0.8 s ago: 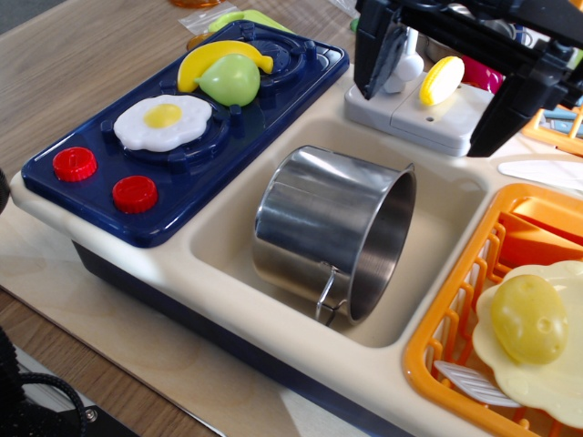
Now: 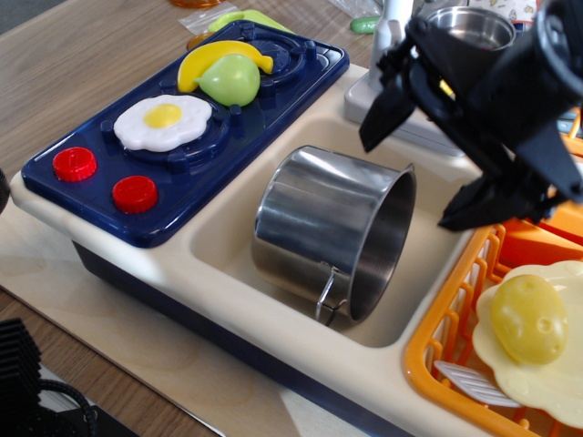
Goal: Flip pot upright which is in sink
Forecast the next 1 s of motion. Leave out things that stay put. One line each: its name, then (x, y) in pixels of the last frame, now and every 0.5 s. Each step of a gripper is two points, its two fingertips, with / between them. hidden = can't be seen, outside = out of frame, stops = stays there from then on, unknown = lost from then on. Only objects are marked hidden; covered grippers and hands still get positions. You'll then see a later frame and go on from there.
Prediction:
stainless steel pot: (333, 233) (334, 232) (322, 224)
black robot gripper: (366, 150)/(441, 225) (340, 182)/(407, 254) (304, 172)/(355, 223)

